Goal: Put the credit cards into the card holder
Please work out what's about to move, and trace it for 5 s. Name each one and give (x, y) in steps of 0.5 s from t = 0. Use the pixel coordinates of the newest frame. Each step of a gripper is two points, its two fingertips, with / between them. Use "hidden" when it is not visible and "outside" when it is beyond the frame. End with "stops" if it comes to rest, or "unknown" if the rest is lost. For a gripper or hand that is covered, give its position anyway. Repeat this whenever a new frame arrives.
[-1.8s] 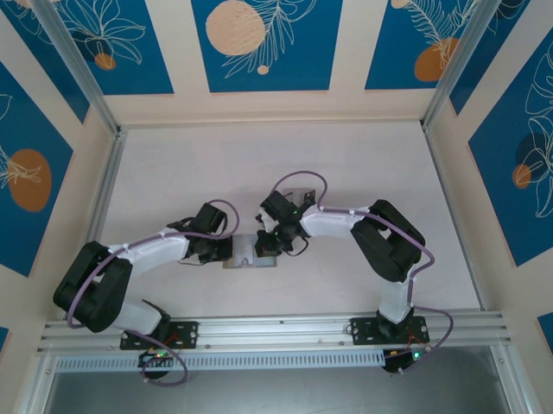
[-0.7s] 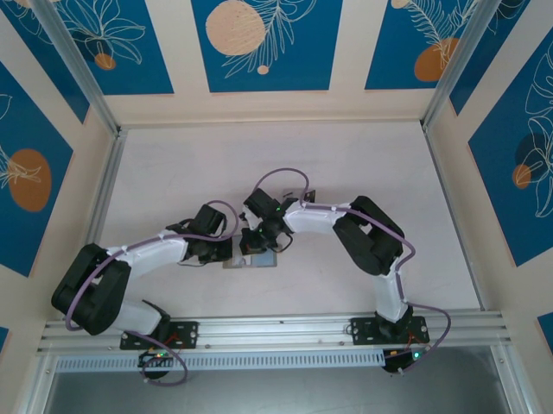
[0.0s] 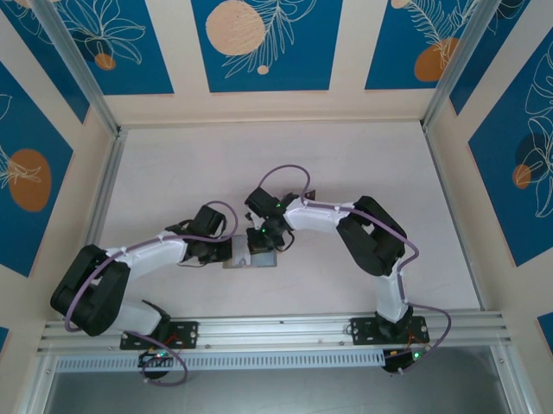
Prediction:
robot's left gripper: (229, 254)/(229, 254) (228, 254)/(229, 254) (226, 255)/(227, 254) (218, 261)/(218, 261) stops
robot's right gripper: (254, 252)/(254, 252) (248, 250)/(248, 250) (246, 251)/(247, 251) (245, 251)/(246, 251) (243, 252)/(243, 252) (254, 244)/(259, 244) (257, 238)/(265, 236) (257, 243)/(263, 241) (257, 244)/(267, 239) (253, 242)/(263, 237) (253, 243)/(256, 241)

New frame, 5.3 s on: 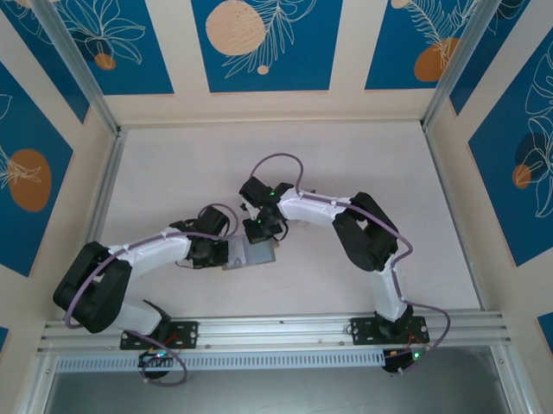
robot's left gripper: (221, 262)/(221, 262) (221, 262)/(221, 262) (221, 262)/(221, 262) (220, 262)/(222, 262) (223, 255)/(230, 254) (229, 255)/(239, 255) (231, 247)/(241, 248) (232, 252)/(242, 253) (232, 252)/(241, 253) (230, 254)/(239, 255) (225, 251)/(234, 252)
robot's right gripper: (253, 242)/(254, 241) (253, 237)/(257, 236) (255, 240)/(257, 239) (236, 246)/(239, 245) (232, 246)/(234, 246) (230, 244)/(233, 243) (233, 242)/(236, 242) (232, 242)/(235, 241) (232, 241)/(236, 241) (232, 239)/(236, 239) (230, 226)/(238, 225)

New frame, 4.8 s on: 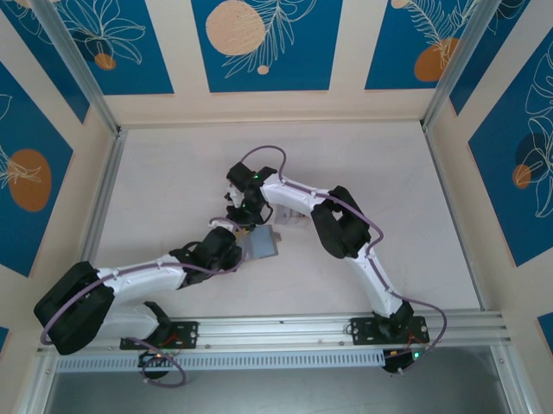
robot's right gripper: (230, 235)/(236, 234) (241, 207)/(245, 206) (256, 243)/(257, 243) (267, 243)/(268, 243) (271, 242)/(271, 242) (274, 223)/(279, 222) (289, 199)/(296, 199) (286, 206)/(295, 206) (287, 207)/(296, 205) (292, 206)/(298, 205) (299, 203)/(302, 203)

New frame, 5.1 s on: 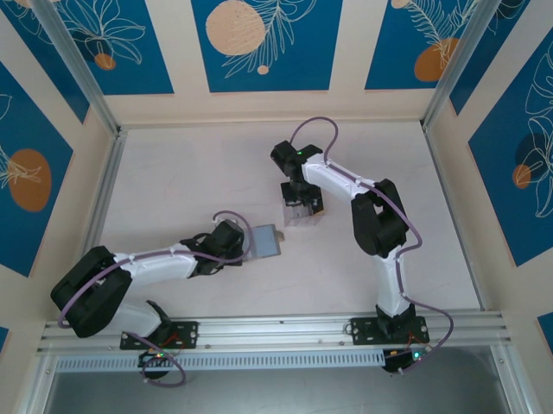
robot's left gripper: (234, 250)/(235, 250) (234, 250)/(235, 250) (234, 250)/(235, 250) (234, 250)/(235, 250) (234, 250)/(235, 250) (234, 250)/(235, 250) (237, 237)/(239, 237) (284, 220)/(285, 220) (298, 215)/(299, 215) (304, 213)/(304, 213) (305, 213)/(305, 213)
robot's right gripper: (299, 203)/(302, 203) (297, 204)/(299, 204) (294, 207)/(298, 207) (290, 208)/(293, 208) (291, 207)/(291, 207) (295, 208)/(295, 208) (297, 207)/(298, 207) (301, 209)/(302, 209) (306, 208)/(307, 208) stops

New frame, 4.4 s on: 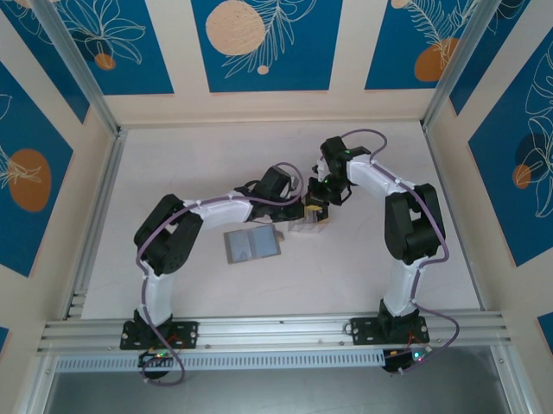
robot's right gripper: (307, 207)/(308, 207) (308, 207)/(309, 208) (310, 208)/(312, 208) (311, 208)/(312, 208) (315, 207)/(316, 208) (316, 208)/(316, 208) (316, 208)/(317, 208) (316, 209)/(317, 209) (317, 211)/(319, 212) (318, 214)/(320, 214) (319, 217)/(319, 218)

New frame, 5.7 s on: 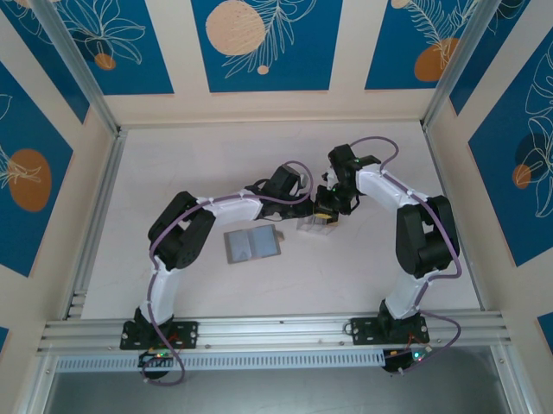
black credit card: (333, 210) (333, 210) (333, 210) (332, 210) (333, 210) (334, 210) (335, 209) (336, 209) (330, 207) (293, 204) (258, 220)
robot's left gripper: (313, 212)/(313, 212) (313, 212)/(313, 212) (313, 211)/(313, 211) (313, 211)/(313, 211) (317, 210)/(317, 210) (318, 210)/(318, 210) (318, 210)/(318, 210) (317, 208)/(318, 208) (292, 201)/(293, 201) (243, 247)/(244, 247) (234, 251)/(235, 251)
robot's right gripper: (316, 215)/(318, 215) (317, 215)/(317, 215) (323, 207)/(324, 207) (325, 210)/(325, 210) (326, 213)/(326, 213) (323, 213)/(328, 215) (324, 212)/(325, 213) (327, 210)/(328, 211) (337, 208)/(337, 208) (292, 215)/(292, 215) (261, 231)/(262, 230)

